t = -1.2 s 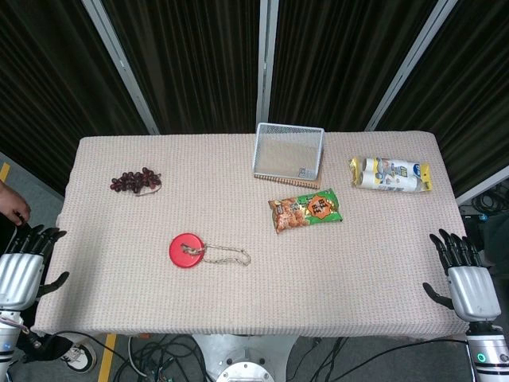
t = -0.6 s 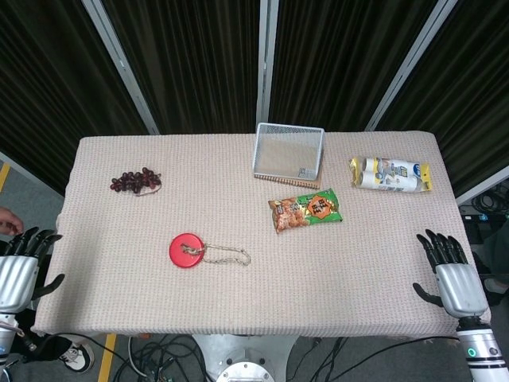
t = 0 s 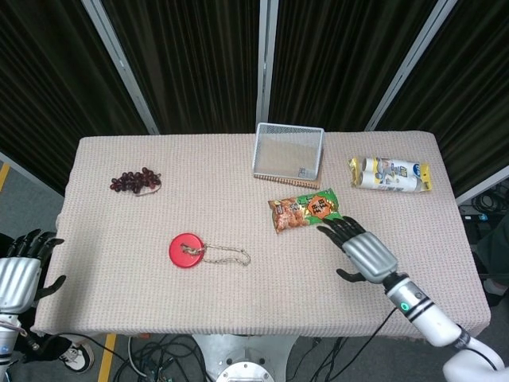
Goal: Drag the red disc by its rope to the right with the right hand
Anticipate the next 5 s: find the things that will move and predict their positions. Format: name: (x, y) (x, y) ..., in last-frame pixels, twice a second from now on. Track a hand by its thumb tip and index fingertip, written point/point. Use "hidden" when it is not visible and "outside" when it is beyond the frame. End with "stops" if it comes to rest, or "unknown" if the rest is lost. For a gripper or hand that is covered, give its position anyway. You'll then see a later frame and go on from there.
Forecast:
red disc with rope: (187, 250) (187, 250) (187, 250) (187, 250) (187, 250) (187, 250) (188, 251) (200, 253) (228, 253) (306, 248) (361, 248)
left robot hand: (65, 276)/(64, 240) (52, 279)/(49, 243) (49, 279)/(44, 244) (48, 280)/(42, 245) (47, 281)/(42, 246) (46, 281)/(42, 247) (46, 281)/(42, 248) (48, 281)/(44, 249) (49, 282)/(45, 249) (58, 281)/(56, 248) (62, 280)/(61, 247)
right robot hand: (337, 271)/(317, 227) (263, 284)/(232, 252) (249, 286)/(220, 256) (245, 286)/(218, 258) (243, 282)/(219, 258) (244, 278)/(221, 256) (247, 272)/(231, 258) (265, 260)/(259, 257) (305, 240)/(297, 239) (430, 241)/(422, 237) (494, 242)/(487, 235)
human hand: outside (10, 212)/(17, 213) (8, 215)/(15, 216) (5, 245)/(13, 243) (9, 239)/(16, 237) (14, 216)/(21, 217) (11, 223)/(19, 223) (11, 242)/(19, 241) (13, 240)/(21, 240) (14, 215)/(20, 217) (10, 237)/(20, 233)

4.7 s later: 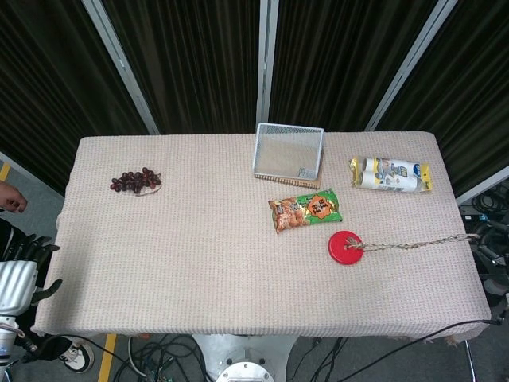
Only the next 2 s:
red disc with rope: (346, 247) (371, 248) stops
right robot hand: (481, 245)/(473, 238) (502, 240)/(496, 233) (401, 236)/(393, 225) (377, 264)/(367, 231) (383, 277)/(373, 224)
human hand: (14, 210)/(21, 211) (7, 255)/(19, 247) (5, 252)/(13, 249) (10, 233)/(17, 234) (14, 218)/(22, 218)

